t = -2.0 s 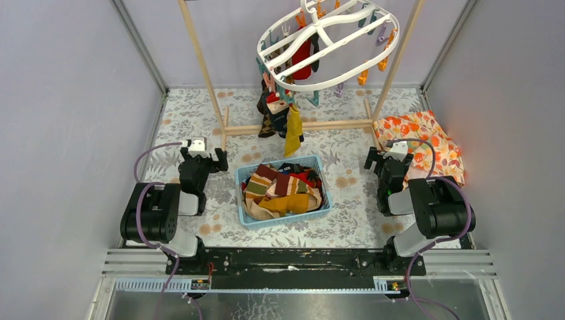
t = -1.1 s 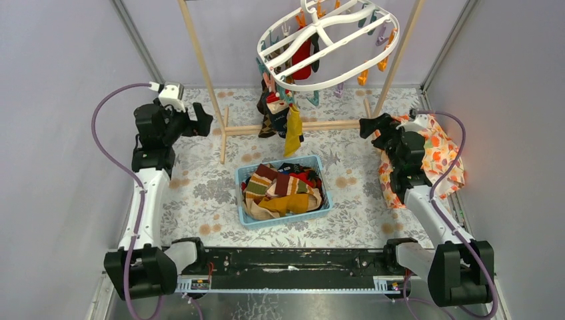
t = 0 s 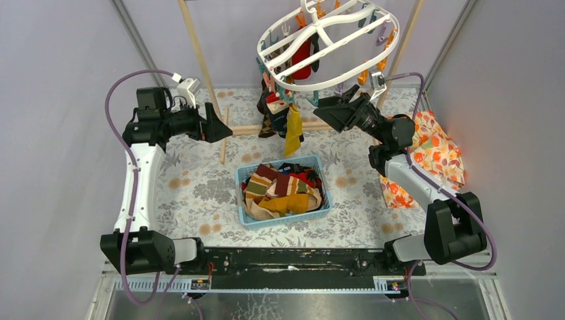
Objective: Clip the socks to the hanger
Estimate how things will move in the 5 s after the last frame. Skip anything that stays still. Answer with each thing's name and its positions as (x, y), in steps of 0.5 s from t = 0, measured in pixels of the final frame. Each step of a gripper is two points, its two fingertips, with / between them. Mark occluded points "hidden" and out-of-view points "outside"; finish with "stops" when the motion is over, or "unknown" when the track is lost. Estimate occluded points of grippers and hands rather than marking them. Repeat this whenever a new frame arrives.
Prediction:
robot's left gripper: (216, 127)/(232, 131) (218, 127)/(235, 132) (217, 125)/(234, 130) (215, 121)/(233, 126) (223, 105)/(241, 113) (252, 96)/(269, 104) (267, 91)/(281, 96) (273, 92)/(283, 95) (277, 91)/(278, 92) stops
robot's right gripper: (315, 109)/(314, 101) (313, 107)/(311, 99) (307, 107)/(307, 105) (298, 107)/(300, 105) (276, 102)/(279, 102) (268, 104)/(271, 103) (268, 105)/(272, 104) (269, 104)/(272, 104) (268, 113)/(284, 110) (289, 163)/(305, 158) (286, 191)/(301, 183)

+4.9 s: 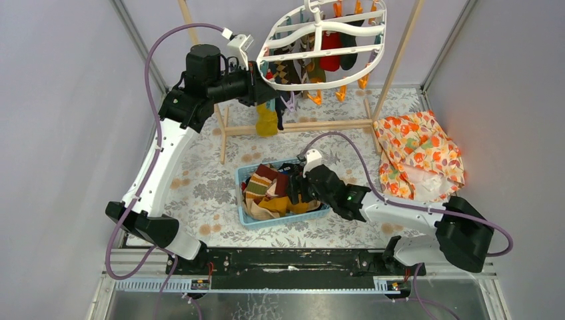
robot's right gripper: (286, 191)/(301, 184) (278, 187)/(288, 175) (282, 186)/(289, 174) (278, 186)/(284, 175) (282, 181)/(282, 180) (286, 162)/(287, 162) (290, 154)/(290, 153) (289, 181)/(291, 180) (288, 185)/(299, 176) (295, 184)/(307, 170) (289, 191)/(296, 180)

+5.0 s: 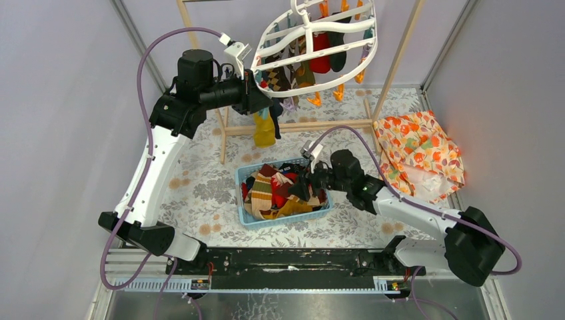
striped sock with maroon cuff: (299, 194) (299, 195) (299, 196) (299, 197) (299, 197) (296, 190) (292, 184) (292, 181) (288, 177) (285, 174) (290, 179)
robot's right gripper: (288, 190)/(295, 179) (289, 190)/(292, 183) (287, 196)/(291, 187) (291, 205)/(296, 193) (291, 197)/(291, 197) (294, 183)/(294, 183) (293, 176)/(293, 176) (290, 165)/(290, 165) (281, 155)/(281, 155) (275, 142)/(275, 142) (283, 153)/(283, 153)

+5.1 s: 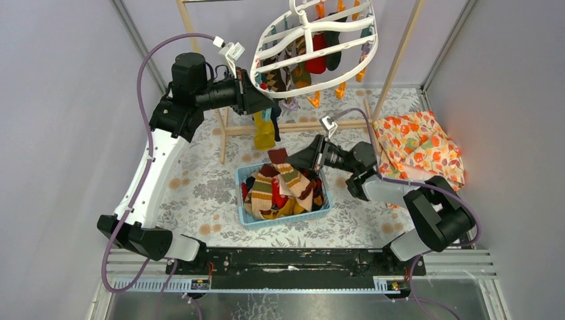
striped sock with maroon cuff: (291, 179) (293, 188) (293, 188) (293, 187) (291, 185) (285, 175) (281, 169) (279, 167) (278, 165) stops
robot's right gripper: (285, 159)/(285, 159) (289, 176)/(292, 176) (285, 173)/(288, 172) (281, 176)/(283, 175) (281, 169)/(281, 169) (282, 147)/(282, 147) (275, 138)/(275, 138) (268, 129)/(268, 129) (268, 127)/(268, 127) (268, 125)/(268, 125) (272, 121)/(272, 121)

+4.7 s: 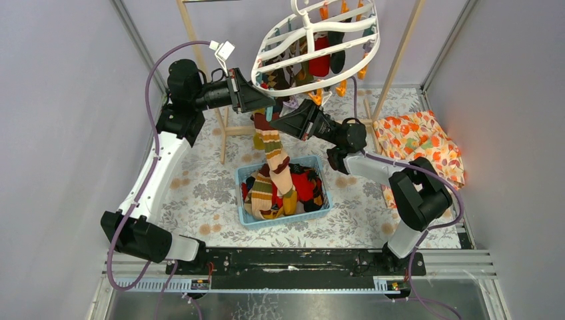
white oval clip hanger: (316, 49) (315, 48) (314, 48) (311, 49) (309, 50) stops
striped sock with maroon cuff: (277, 162) (278, 161) (278, 160) (278, 158) (272, 144) (258, 129) (248, 126) (245, 126) (244, 126) (250, 122) (267, 116)
robot's left gripper: (275, 101)/(275, 101) (274, 100)/(275, 100) (273, 100)/(276, 101) (262, 102)/(271, 105) (262, 138)/(270, 143) (262, 140)/(262, 140) (251, 139)/(251, 139) (246, 140)/(246, 140) (244, 141)/(244, 141) (238, 138)/(245, 141) (228, 120)/(245, 128)
robot's right gripper: (270, 122)/(270, 122) (273, 119)/(273, 119) (274, 118)/(274, 118) (274, 117)/(274, 117) (268, 112)/(268, 112) (267, 120)/(264, 116) (275, 115)/(276, 109) (271, 101)/(270, 94) (269, 94)/(267, 90) stops

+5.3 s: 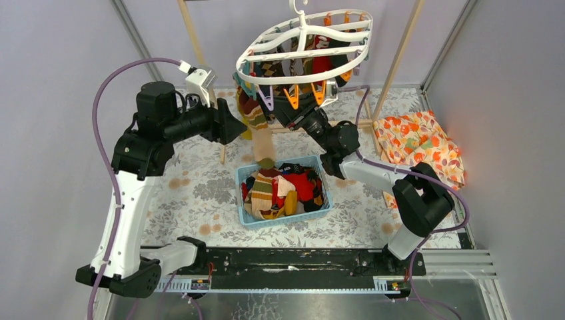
striped sock with maroon cuff: (259, 127) (260, 127) (264, 126) (262, 128) (260, 129) (257, 129) (246, 124) (249, 124) (246, 122) stops
robot's left gripper: (233, 119)/(248, 126) (239, 111)/(252, 116) (240, 110)/(252, 114) (240, 109)/(252, 113) (240, 109)/(251, 113) (237, 101)/(252, 107) (241, 92)/(258, 92) (249, 88)/(260, 85) (253, 86)/(254, 86) stops
robot's right gripper: (265, 100)/(266, 97) (272, 113)/(273, 105) (276, 107)/(274, 97) (281, 103)/(277, 94) (276, 98)/(275, 96) (261, 100)/(262, 98) (251, 96)/(253, 94) (250, 95)/(253, 93) (244, 99)/(254, 92) (272, 146)/(293, 134) (275, 176)/(294, 165)

